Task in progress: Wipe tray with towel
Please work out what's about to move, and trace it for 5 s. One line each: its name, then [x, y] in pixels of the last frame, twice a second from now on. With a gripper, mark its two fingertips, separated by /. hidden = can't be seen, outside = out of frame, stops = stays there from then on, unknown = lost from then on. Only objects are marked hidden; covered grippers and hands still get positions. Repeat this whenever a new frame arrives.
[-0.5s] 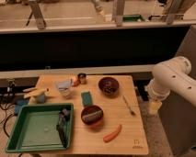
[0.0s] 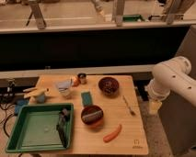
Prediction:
robot's right gripper: [150, 115]/[145, 93] [150, 115]/[145, 93] [150, 115]/[145, 93] [142, 111]/[135, 89] [134, 108]/[125, 86] [125, 104]/[116, 83] [114, 101]/[104, 81] [107, 99]/[96, 80] [99, 97]/[87, 79] [93, 95]/[80, 78] [89, 94]/[75, 78]

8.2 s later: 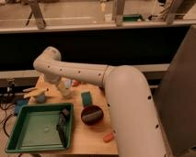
light blue-gray towel: [64, 85] [64, 85] [65, 85] [65, 85] [66, 85] [66, 85] [63, 88] [60, 91] [57, 95] [54, 98] [51, 101]
small translucent cup: [65, 92] [65, 92] [65, 92] [65, 92] [65, 92] [65, 92] [64, 93] [63, 93] [61, 94] [60, 95] [59, 96]
robot's right gripper: [63, 93]/[45, 84] [65, 93]/[48, 83] [66, 93]/[49, 83] [66, 93]/[50, 84] [65, 93]/[52, 85] [67, 93]/[51, 84] [67, 92]/[52, 83] [69, 92]/[54, 83] [65, 91]/[58, 86] [64, 91]/[57, 87] [53, 94]/[52, 93]

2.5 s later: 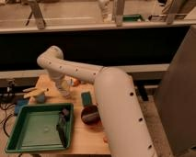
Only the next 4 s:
light blue-gray towel: [66, 85] [63, 88] [60, 91] [57, 95] [54, 98] [51, 101] [48, 104] [45, 107] [43, 109]
small translucent cup: [65, 92] [64, 93] [63, 93] [61, 94] [60, 95] [59, 96] [57, 97] [56, 97] [55, 98]
robot's right gripper: [67, 93]/[51, 84] [67, 92]/[52, 83] [69, 92]/[54, 83] [65, 91]/[58, 86] [64, 91]/[57, 87] [53, 94]/[52, 93] [48, 100]/[47, 100] [45, 106]/[44, 105] [39, 114]/[37, 113]

